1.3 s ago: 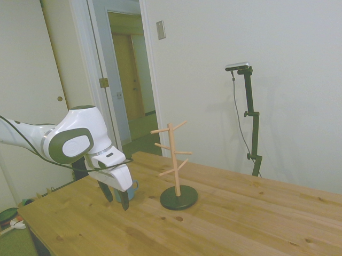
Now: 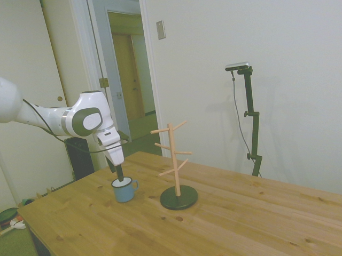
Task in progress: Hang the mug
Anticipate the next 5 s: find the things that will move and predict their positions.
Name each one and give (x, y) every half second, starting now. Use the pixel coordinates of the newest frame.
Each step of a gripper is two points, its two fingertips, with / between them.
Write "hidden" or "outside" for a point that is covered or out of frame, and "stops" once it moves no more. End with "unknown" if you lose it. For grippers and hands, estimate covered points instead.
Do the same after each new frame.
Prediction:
blue enamel mug: (124, 190) (124, 190) (124, 190) (124, 190) (124, 190) (124, 190) (124, 190) (124, 190) (128, 181) (132, 167) (137, 157)
gripper: (120, 179)/(113, 171) (118, 174)/(112, 167) (120, 179)/(114, 172) (121, 183)/(115, 176) (120, 185)/(115, 178) (120, 185)/(117, 181) (120, 186)/(118, 184) (119, 188)/(119, 188) (122, 179)/(122, 179) (127, 166)/(127, 166) (129, 154)/(129, 154)

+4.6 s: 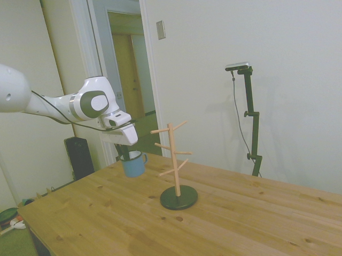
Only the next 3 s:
blue enamel mug: (133, 164) (138, 156) (142, 149) (147, 149) (151, 151) (157, 162) (157, 162)
gripper: (127, 162)/(127, 162) (130, 152)/(130, 152) (135, 147)/(135, 147) (140, 147)/(140, 147) (144, 149)/(144, 149) (143, 152)/(143, 151) (124, 160)/(118, 159)

